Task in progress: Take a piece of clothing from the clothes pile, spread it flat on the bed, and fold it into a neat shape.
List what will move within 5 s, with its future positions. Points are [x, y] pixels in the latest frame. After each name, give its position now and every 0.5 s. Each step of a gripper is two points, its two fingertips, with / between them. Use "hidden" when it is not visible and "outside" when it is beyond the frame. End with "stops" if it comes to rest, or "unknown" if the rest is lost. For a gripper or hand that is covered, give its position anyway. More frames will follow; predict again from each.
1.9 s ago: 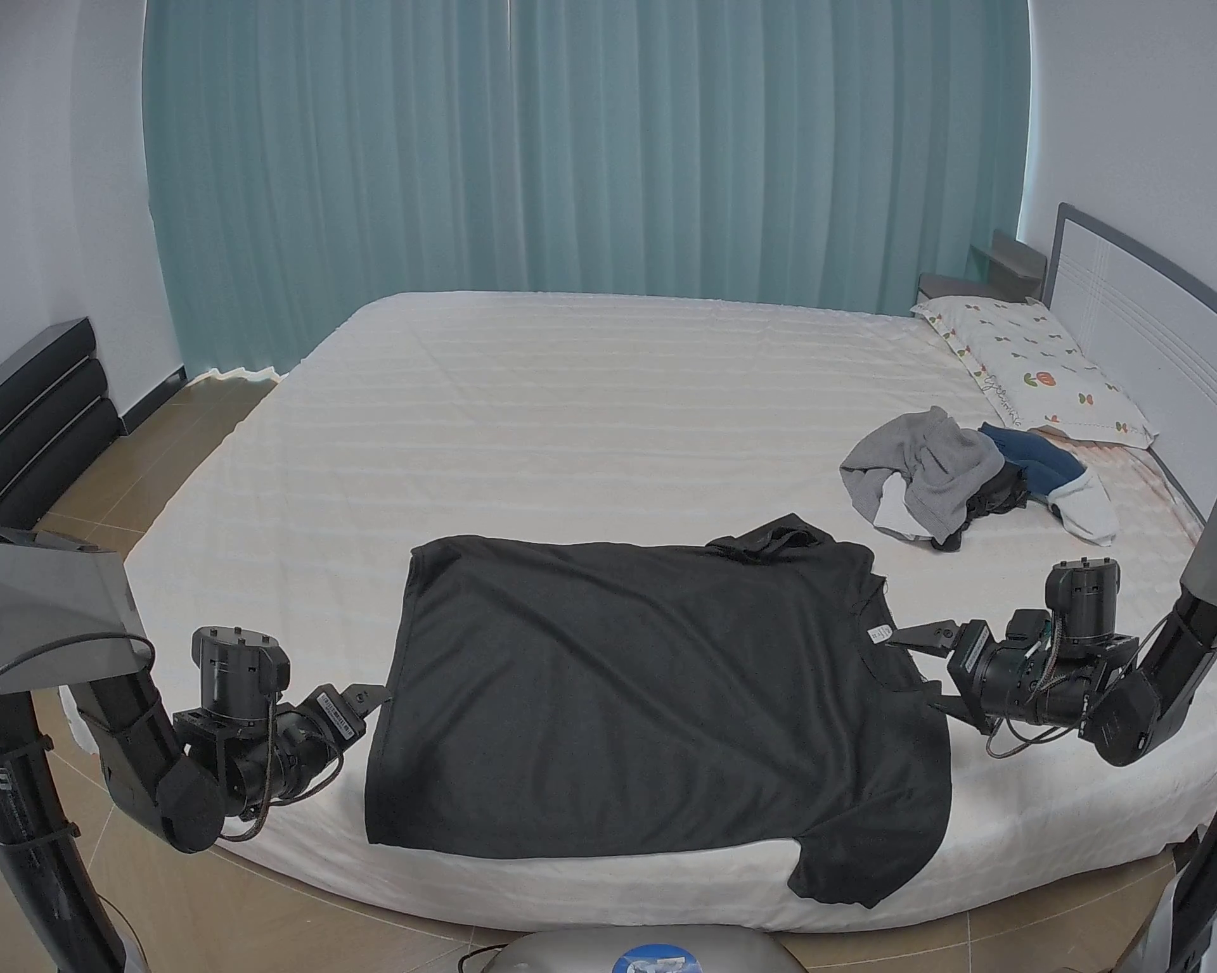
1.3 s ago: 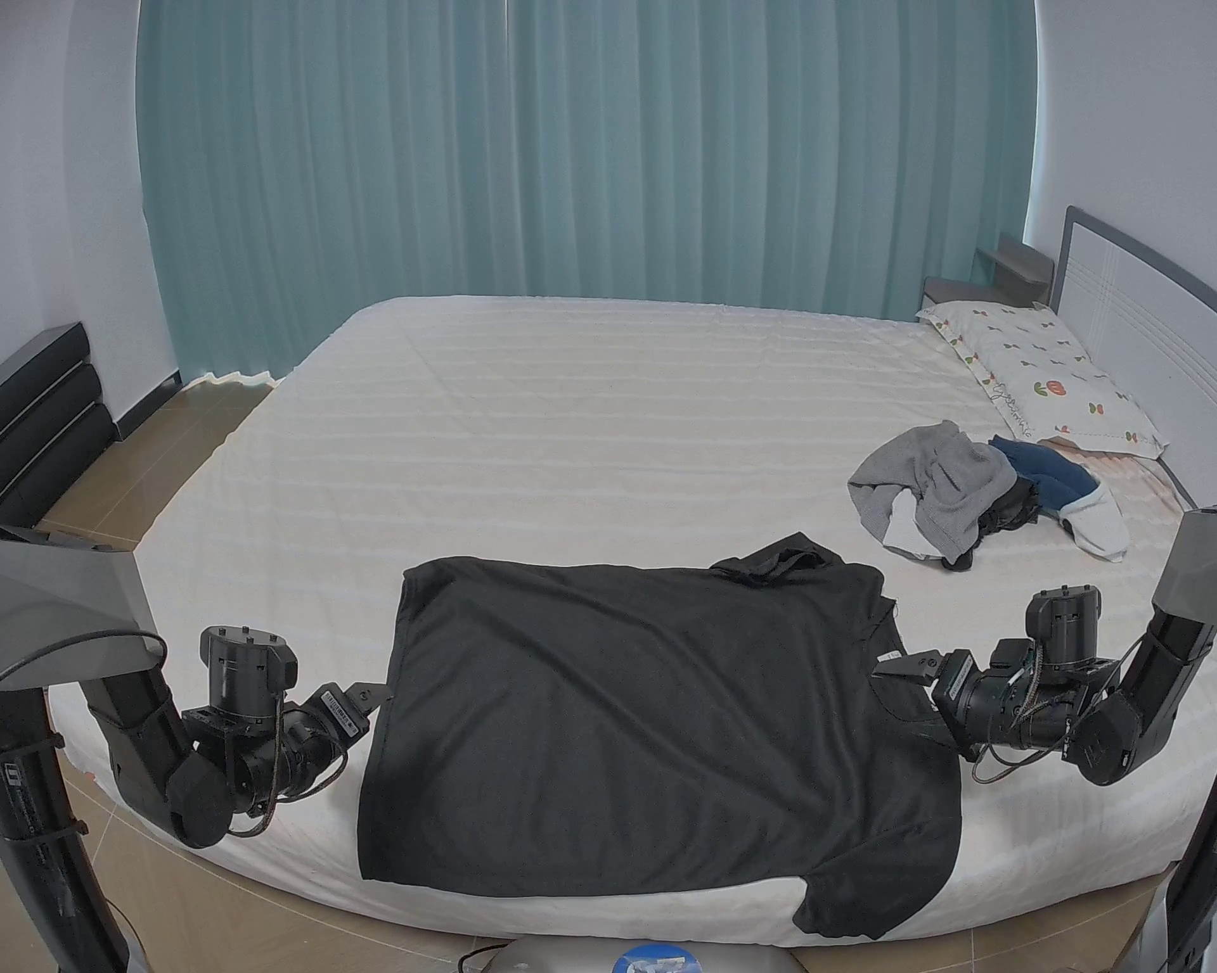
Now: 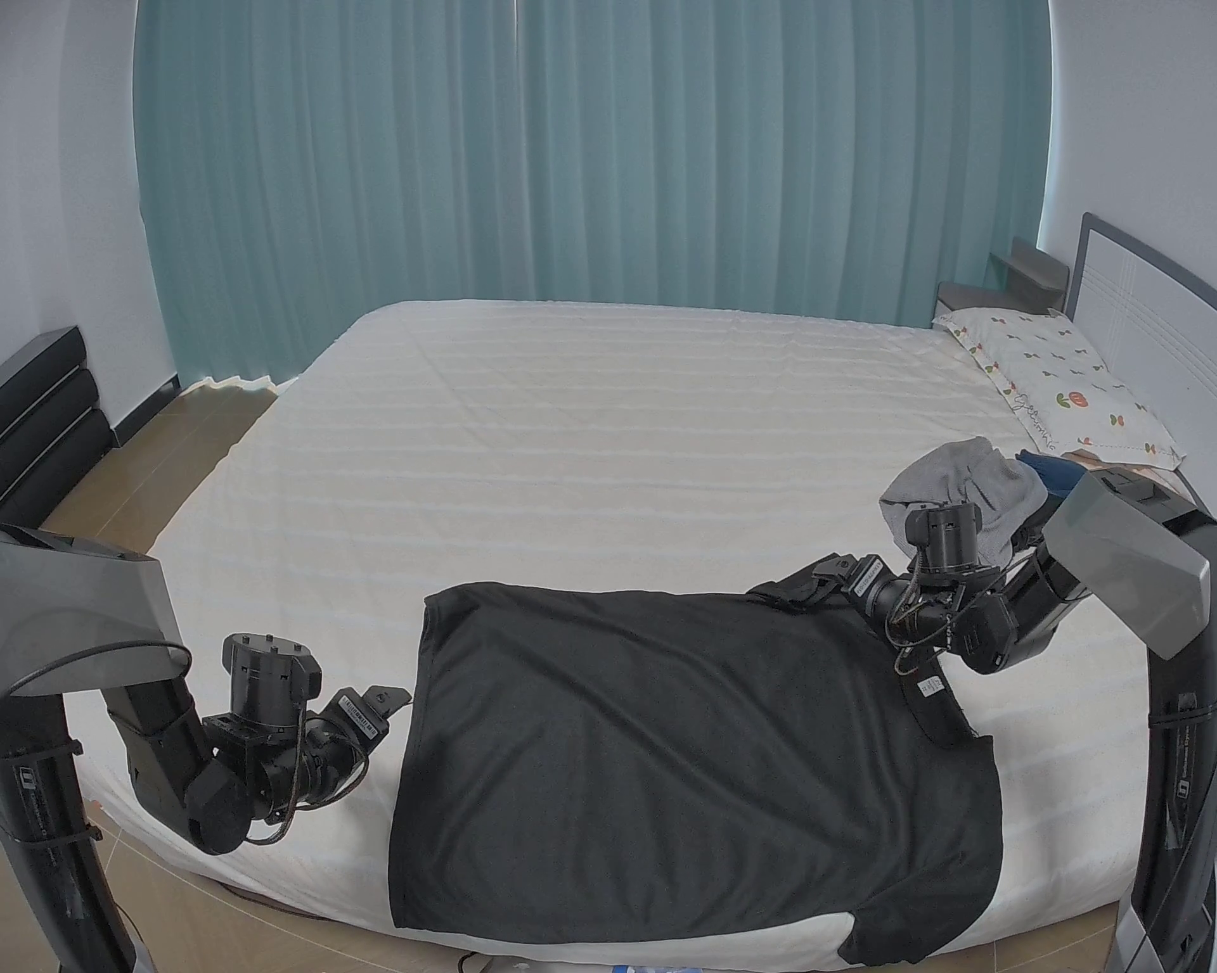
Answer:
robot's left gripper: [352, 760]/[405, 700] [358, 765]/[411, 707] [357, 764]/[411, 706] [359, 769]/[413, 712] [360, 772]/[414, 715] [360, 702]/[405, 637] [387, 590]/[431, 528] [412, 619]/[461, 569] [435, 590]/[439, 586] [408, 553]/[410, 551] [404, 552]/[406, 549]
robot's right gripper: [817, 564]/[864, 618] [795, 542]/[844, 592] [829, 528]/[832, 530] [825, 481]/[830, 486] [813, 457]/[856, 505] [837, 489]/[878, 540] [854, 512]/[896, 563] [853, 512]/[895, 563] [868, 526]/[913, 570] [880, 539]/[924, 580] [886, 568]/[894, 575]

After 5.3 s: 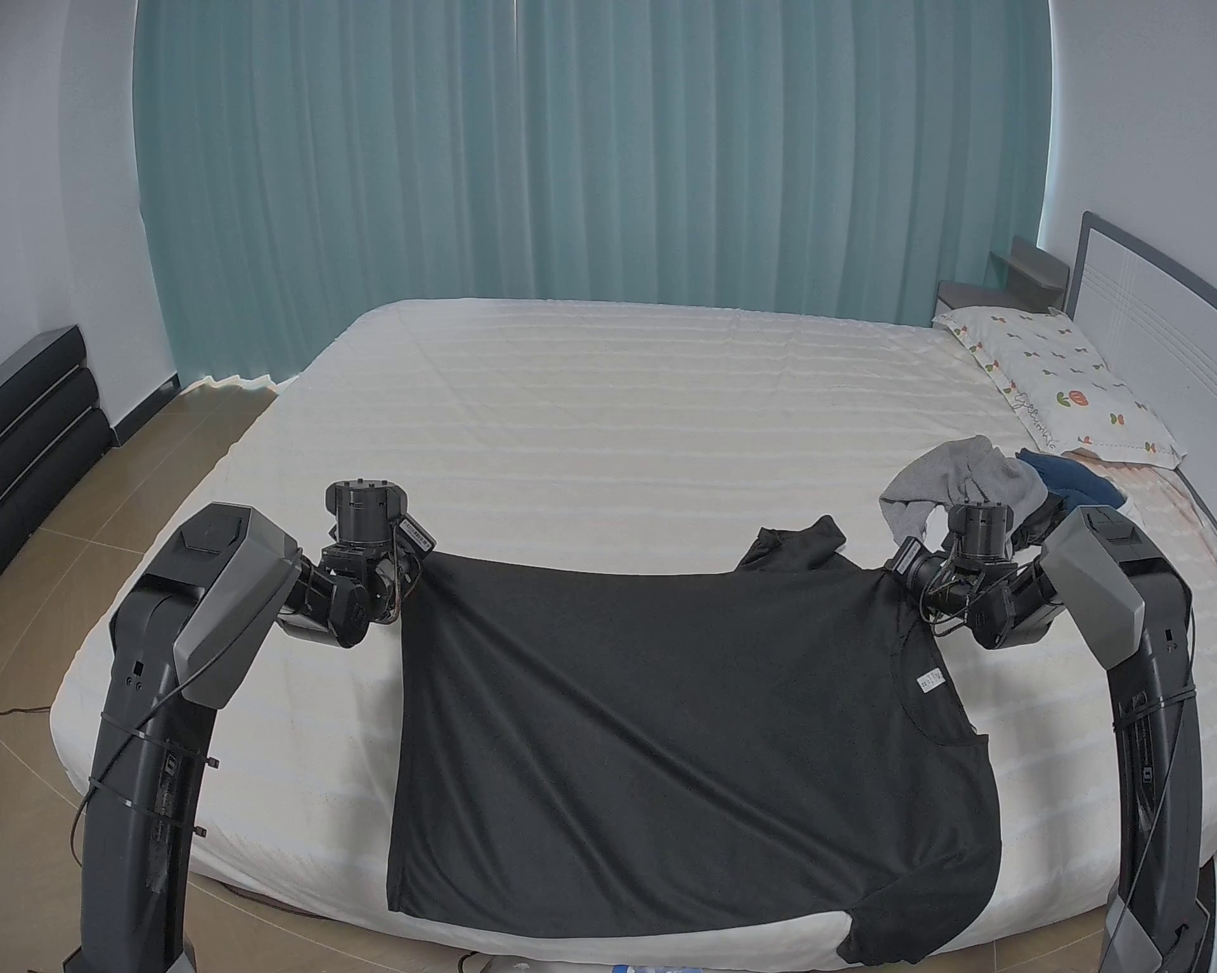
black T-shirt: [694, 745] [688, 728] [688, 730] [688, 730] [688, 730] [688, 725] [685, 699] [679, 669] [670, 670] [661, 671] [658, 671]
robot's left gripper: [399, 546]/[402, 544] [399, 536]/[402, 533] [397, 563]/[411, 548] [368, 599]/[417, 548] [337, 609]/[390, 551] [344, 712]/[397, 646] [368, 763]/[418, 697] [378, 773]/[427, 707] [389, 775]/[440, 712] [348, 787]/[409, 738] [360, 801]/[426, 760]
robot's right gripper: [894, 555]/[897, 558] [902, 523]/[905, 525] [887, 518]/[907, 540] [890, 524]/[931, 570] [923, 553]/[968, 606] [916, 639]/[957, 697] [908, 676]/[943, 733] [906, 689]/[942, 744] [904, 693]/[940, 748] stops

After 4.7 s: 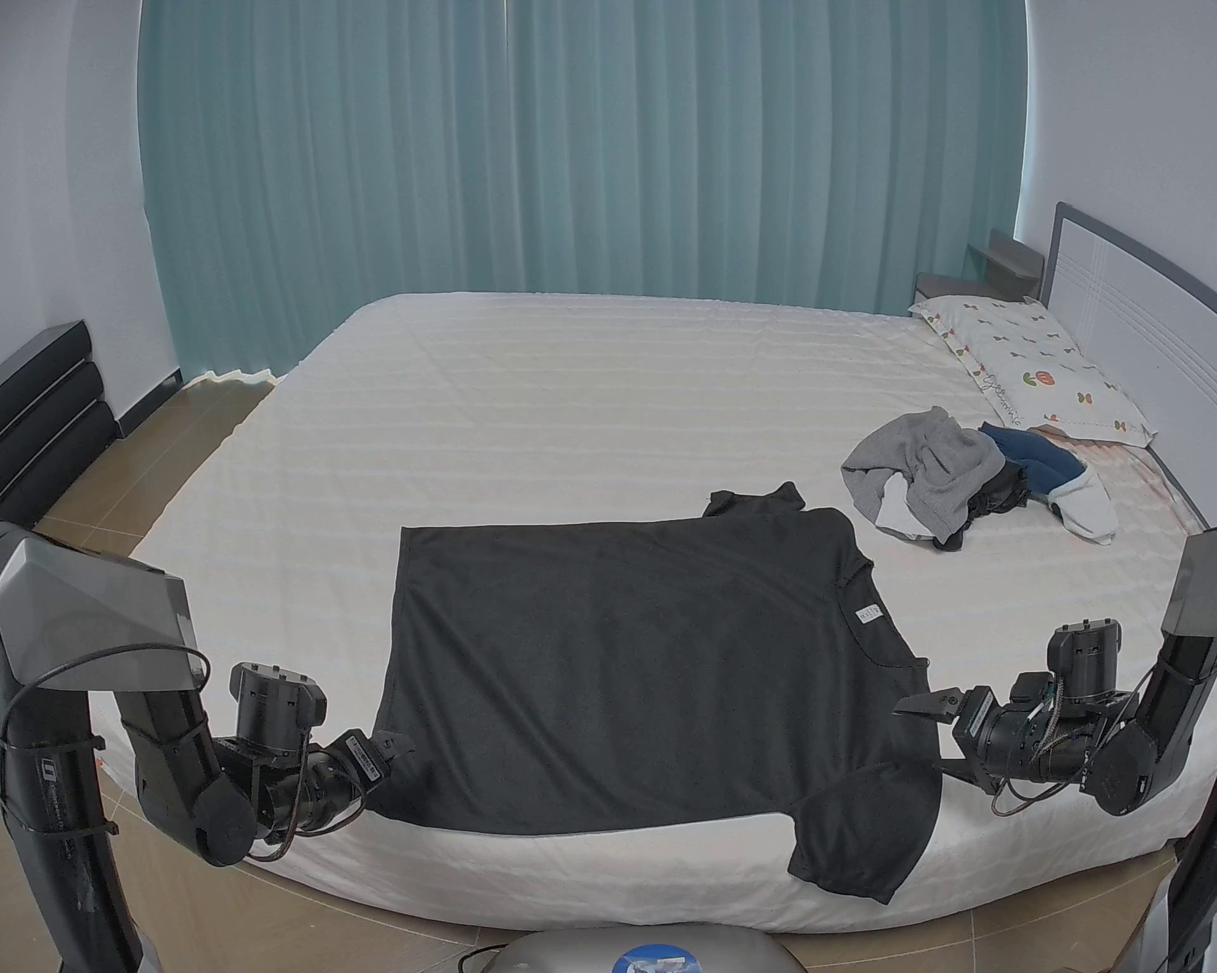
robot's left gripper: [347, 791]/[410, 746] [364, 804]/[428, 765] [379, 794]/[383, 792] [364, 775]/[367, 772] [358, 764]/[361, 761] [357, 765]/[360, 762] [356, 764]/[358, 761] [356, 766]/[359, 763] [356, 766]/[359, 763] [357, 765]/[359, 762] [341, 771]/[344, 768]
robot's right gripper: [901, 700]/[937, 754] [901, 701]/[937, 755] [906, 699]/[943, 753] [935, 708]/[980, 750] [913, 718]/[959, 757] [928, 711]/[930, 713] [924, 685]/[930, 691] [910, 721]/[953, 747] [888, 749]/[930, 765] [929, 770]/[932, 771] [943, 780]/[945, 781]

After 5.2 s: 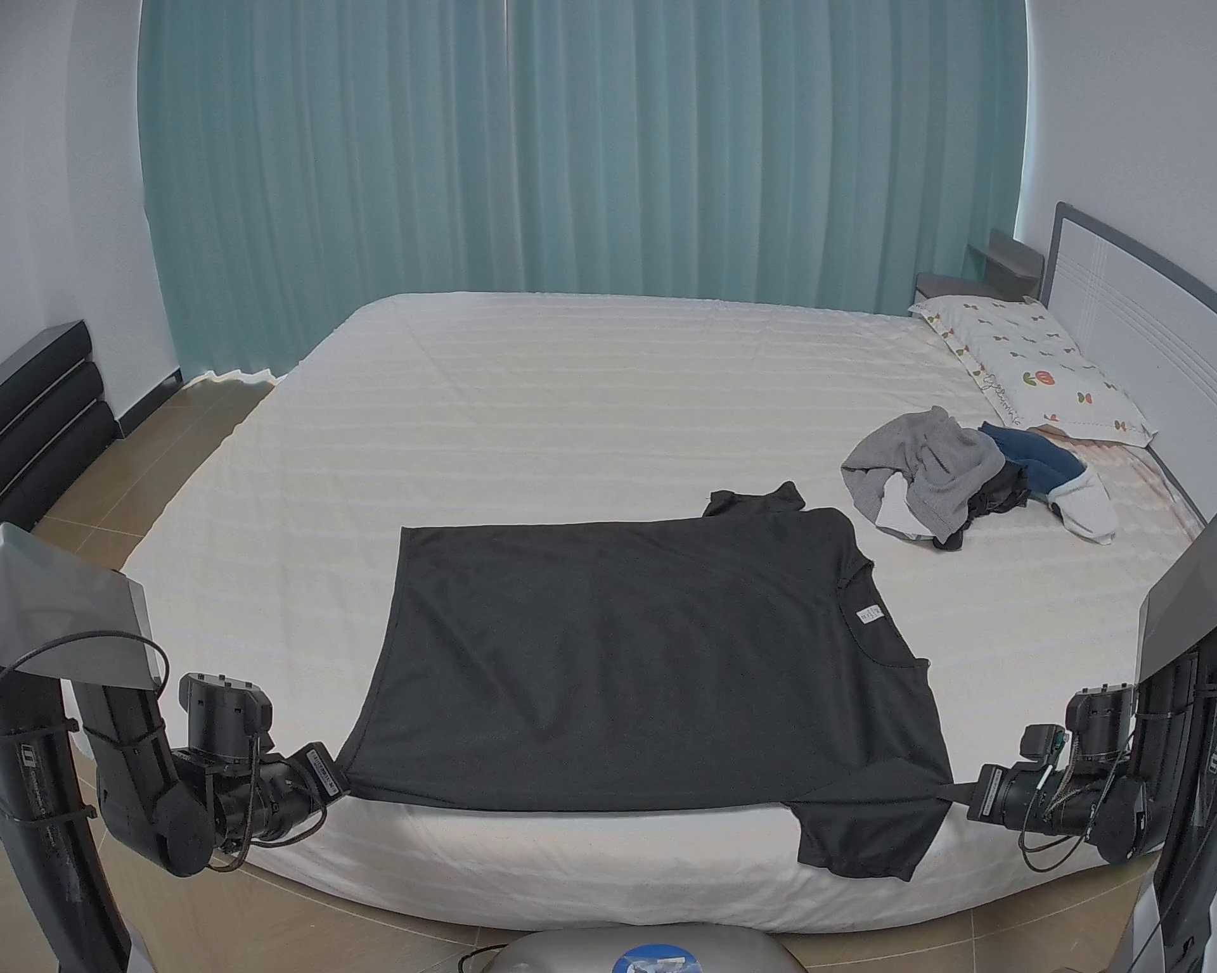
black T-shirt: [658, 665] [658, 685] [657, 705] [655, 725] [654, 721] [654, 700] [654, 688] stops
robot's left gripper: [336, 782]/[339, 780] [318, 801]/[322, 799] [303, 820]/[308, 820] [292, 853]/[296, 853] [288, 860]/[293, 860] [290, 747]/[293, 745] [290, 749]/[294, 747] [309, 713]/[311, 709] [302, 704]/[305, 700] [316, 697]/[318, 694] [334, 682]/[336, 678]
robot's right gripper: [944, 787]/[947, 788] [952, 826]/[955, 826] [962, 859]/[965, 858] [971, 872]/[974, 871] [980, 874]/[983, 873] [989, 755]/[992, 756] [993, 733]/[996, 734] [977, 712]/[980, 713] [982, 712]/[985, 712] [976, 696]/[979, 697] [953, 677]/[956, 678]

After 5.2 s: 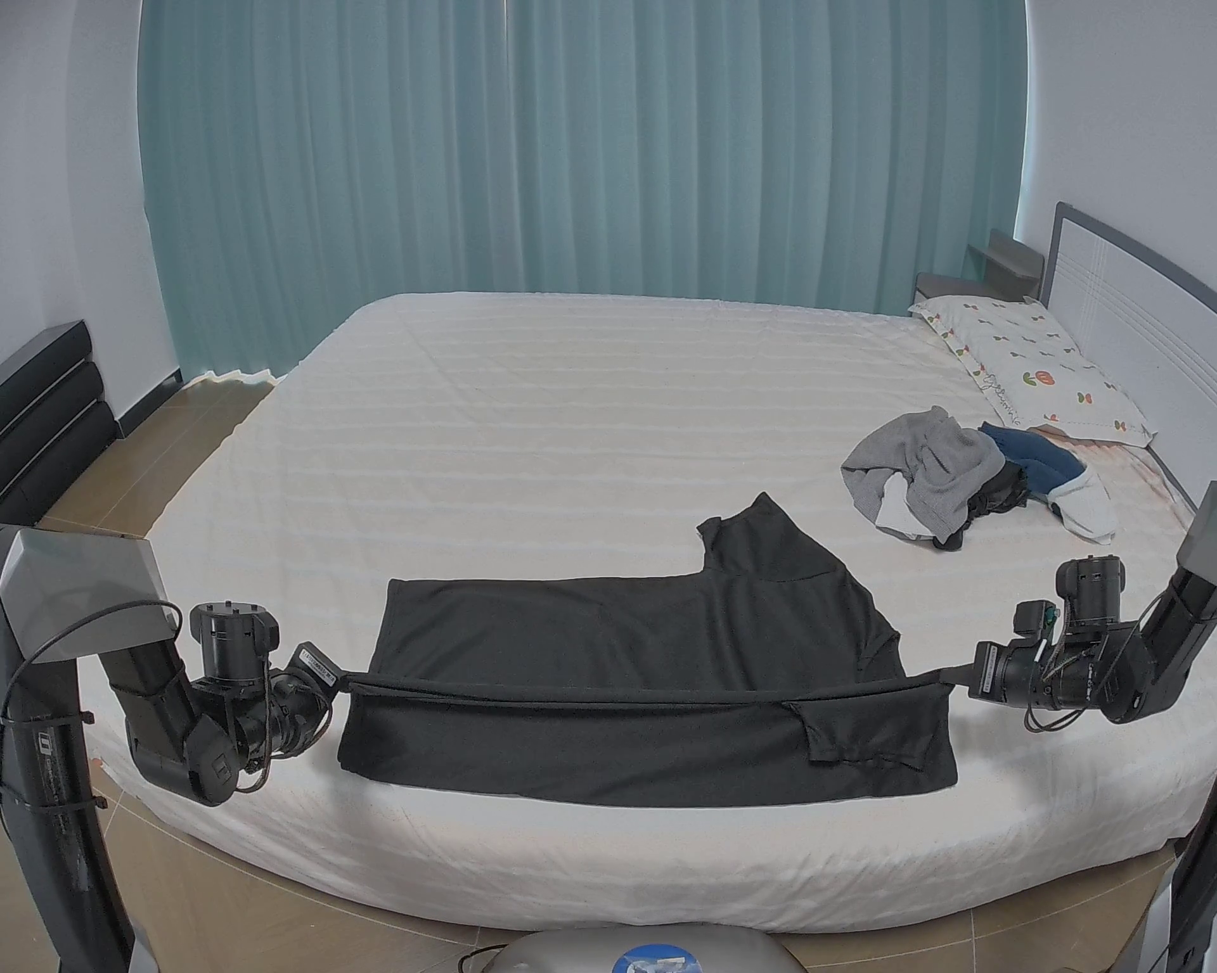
robot's left gripper: [338, 683]/[340, 679] [340, 699]/[356, 672] [330, 723]/[363, 655] [327, 736]/[358, 666] [329, 741]/[362, 671] [330, 741]/[363, 672] [330, 741]/[363, 672] [330, 741]/[363, 672] [330, 741]/[363, 672] [323, 728]/[352, 654] [333, 718]/[359, 641]
robot's right gripper: [945, 665]/[948, 666] [910, 673]/[932, 681] [913, 642]/[952, 686] [878, 672]/[915, 733] [848, 699]/[891, 755] [839, 708]/[885, 762] [867, 730]/[870, 733] [876, 730]/[878, 733] [854, 737]/[895, 774] [897, 664]/[938, 723] [901, 657]/[941, 718]

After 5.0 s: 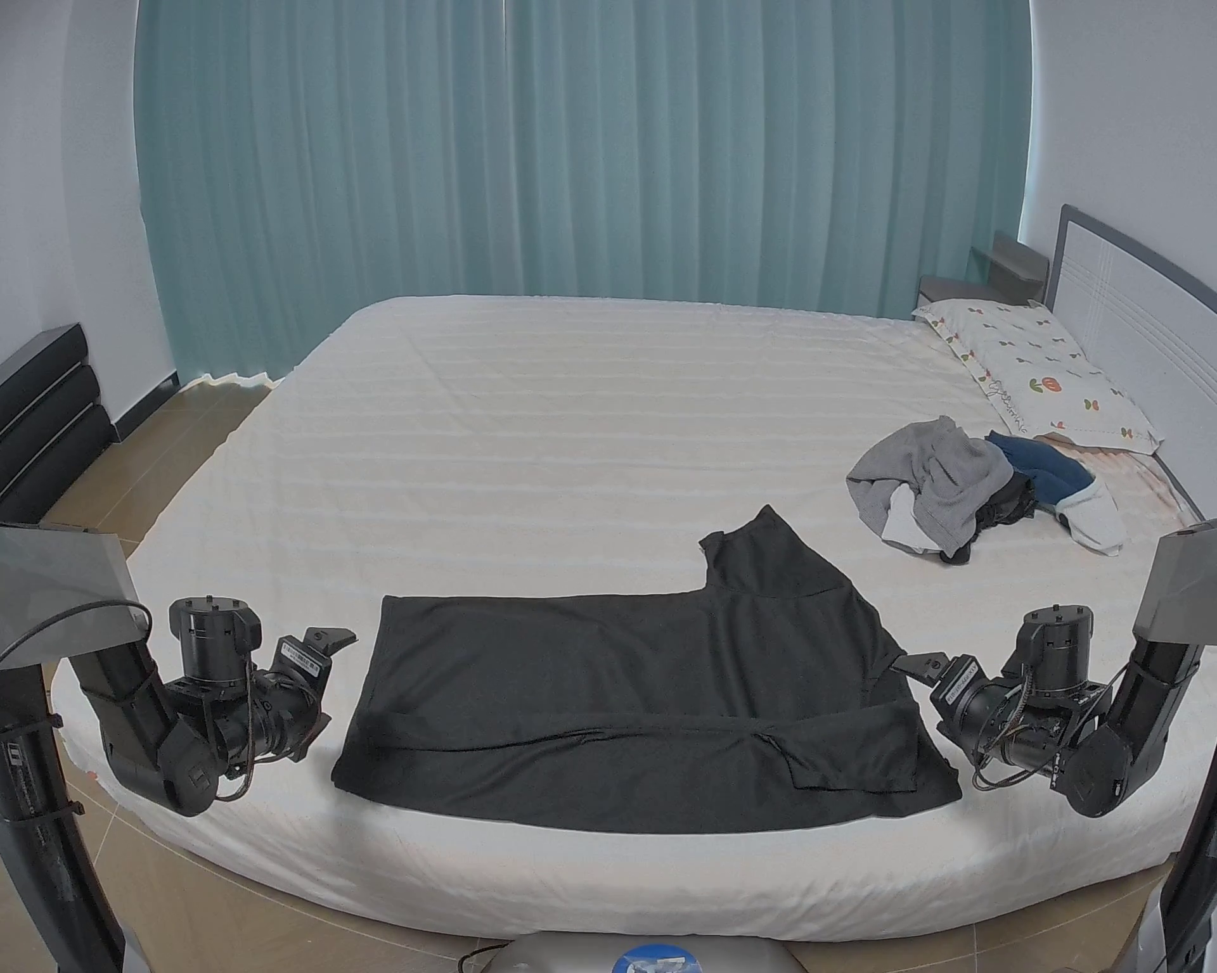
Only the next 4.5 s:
robot's left gripper: [333, 718]/[359, 641] [370, 719]/[402, 640] [414, 779]/[473, 721] [407, 762]/[471, 714] [377, 721]/[433, 667] [352, 692]/[402, 634] [354, 721]/[404, 662] [362, 733]/[418, 682] [376, 716]/[380, 713] [364, 706]/[367, 703]
robot's right gripper: [901, 657]/[941, 718] [896, 667]/[937, 726] [891, 677]/[933, 735] [889, 682]/[932, 739] [889, 684]/[932, 741] [890, 683]/[932, 740] [891, 680]/[932, 737] [889, 685]/[931, 741] [890, 685]/[931, 741] [894, 664]/[935, 720]

